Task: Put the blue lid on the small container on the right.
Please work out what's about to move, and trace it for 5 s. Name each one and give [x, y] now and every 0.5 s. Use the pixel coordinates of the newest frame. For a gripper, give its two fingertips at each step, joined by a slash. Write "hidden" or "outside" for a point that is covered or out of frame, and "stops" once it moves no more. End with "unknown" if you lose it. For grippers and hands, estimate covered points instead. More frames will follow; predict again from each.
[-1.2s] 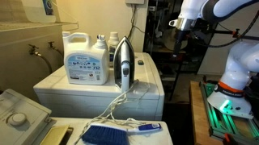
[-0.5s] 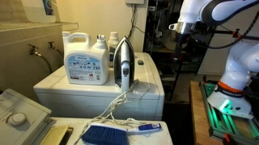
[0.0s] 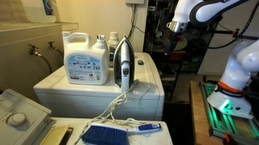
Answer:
small blue lid: [140, 62] [140, 62] [140, 62] [140, 62] [140, 62] [140, 62] [139, 61] [137, 57] [137, 54] [135, 49] [133, 49]
gripper: [170, 55]/[165, 58] [163, 54]/[155, 55] [157, 55]/[148, 57] [154, 55]/[144, 56] [149, 59]/[140, 60] [145, 62]/[137, 62] [141, 61]/[136, 61] [140, 55]/[135, 55] [139, 54]/[135, 54] [138, 48]/[133, 48] [134, 49]/[130, 50]

